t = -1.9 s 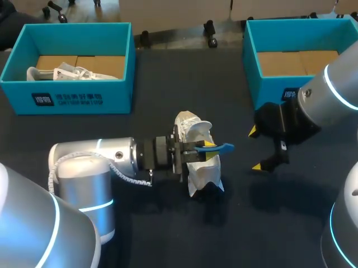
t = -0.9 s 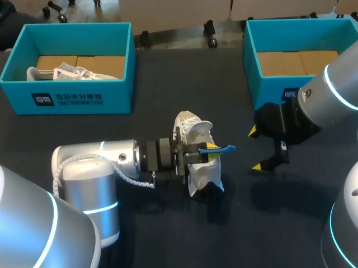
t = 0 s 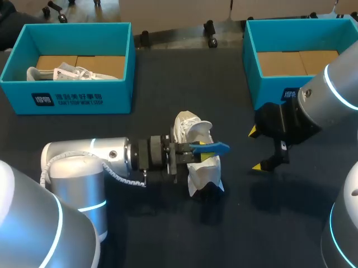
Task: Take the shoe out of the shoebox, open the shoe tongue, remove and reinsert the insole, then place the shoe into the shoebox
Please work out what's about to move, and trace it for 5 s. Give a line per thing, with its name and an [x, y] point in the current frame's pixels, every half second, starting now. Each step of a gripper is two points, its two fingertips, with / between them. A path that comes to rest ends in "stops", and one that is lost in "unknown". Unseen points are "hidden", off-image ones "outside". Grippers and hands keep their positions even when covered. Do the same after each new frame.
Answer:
black and blue insole: [210, 149] [207, 151] [205, 154] [204, 156] [204, 158] [203, 160] [203, 163] [203, 164] [203, 159] stops
robot's left gripper: [215, 150]/[215, 152] [211, 152]/[211, 154] [211, 152]/[211, 154] [210, 152]/[210, 154] [208, 154]/[208, 156] [207, 154]/[207, 156] [206, 155]/[206, 157] [207, 146]/[208, 160] [203, 155]/[203, 157] [204, 151]/[204, 154] [205, 149]/[205, 160]
robot's right gripper: [256, 168]/[253, 139] [256, 168]/[253, 139] [256, 168]/[253, 139] [256, 167]/[252, 138] [252, 159]/[245, 131] [246, 157]/[240, 129] stops

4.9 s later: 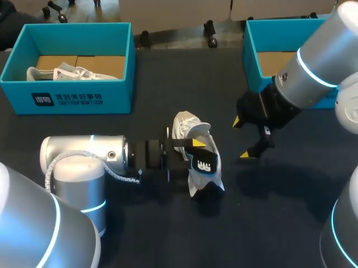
black and blue insole: [203, 159] [202, 155] [201, 151] [201, 150] [201, 149] [200, 146] stops
robot's left gripper: [205, 147]/[206, 160] [204, 155]/[204, 158] [203, 153]/[203, 155] [206, 146]/[207, 159] [206, 155]/[206, 157] [207, 153]/[206, 155] [208, 155]/[208, 158] [207, 152]/[207, 153] [209, 144]/[208, 156] [207, 154]/[206, 156] [206, 152]/[206, 154]

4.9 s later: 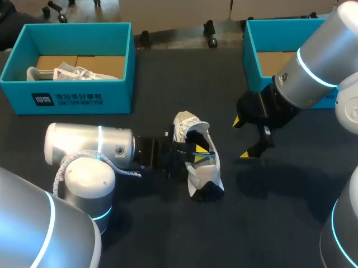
robot's left gripper: [206, 152]/[206, 155] [209, 148]/[208, 159] [207, 155]/[206, 157] [208, 154]/[207, 158] [210, 148]/[208, 160] [209, 140]/[207, 163] [210, 142]/[209, 155] [208, 137]/[207, 153] [202, 139]/[201, 144] [194, 139]/[194, 139] [189, 135]/[189, 136]
robot's right gripper: [244, 157]/[237, 129] [244, 157]/[237, 129] [244, 157]/[237, 129] [244, 157]/[237, 129] [244, 157]/[237, 129] [244, 157]/[237, 129] [244, 157]/[237, 129] [244, 157]/[237, 129] [244, 157]/[237, 129] [244, 157]/[237, 129] [250, 152]/[245, 125]

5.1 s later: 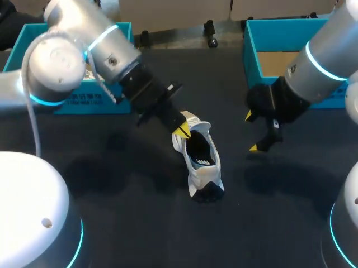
robot's left gripper: [189, 136]/[189, 136] [184, 132]/[183, 132] [185, 131]/[184, 131] [186, 130]/[185, 131] [186, 130]/[185, 131] [190, 132]/[190, 132] [200, 137]/[200, 137] [202, 147]/[202, 147] [202, 158]/[202, 158] [201, 160]/[200, 160] [198, 164]/[198, 164]
robot's right gripper: [253, 150]/[250, 123] [277, 143]/[275, 116] [303, 140]/[300, 111] [320, 132]/[315, 102] [329, 125]/[320, 96] stops

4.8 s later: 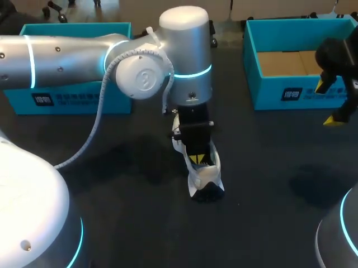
robot's left gripper: [197, 161]/[196, 161] [200, 167]/[200, 167] [200, 164]/[199, 165] [202, 173]/[201, 173] [203, 171]/[203, 171] [207, 173]/[206, 173] [207, 174]/[207, 174] [204, 166]/[204, 166] [205, 160]/[205, 160] [206, 168]/[206, 168] [204, 171]/[204, 171]

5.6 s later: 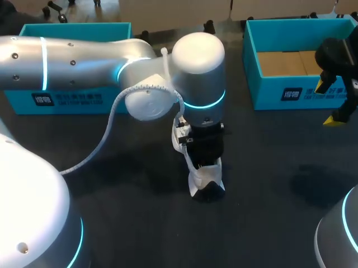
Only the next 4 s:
robot's left gripper: [207, 155]/[206, 155] [204, 152]/[204, 152] [201, 149]/[201, 149] [201, 146]/[193, 148] [210, 147]/[182, 151] [208, 144]/[178, 147] [209, 133]/[179, 137] [209, 117]/[180, 123] [201, 114]/[186, 117]

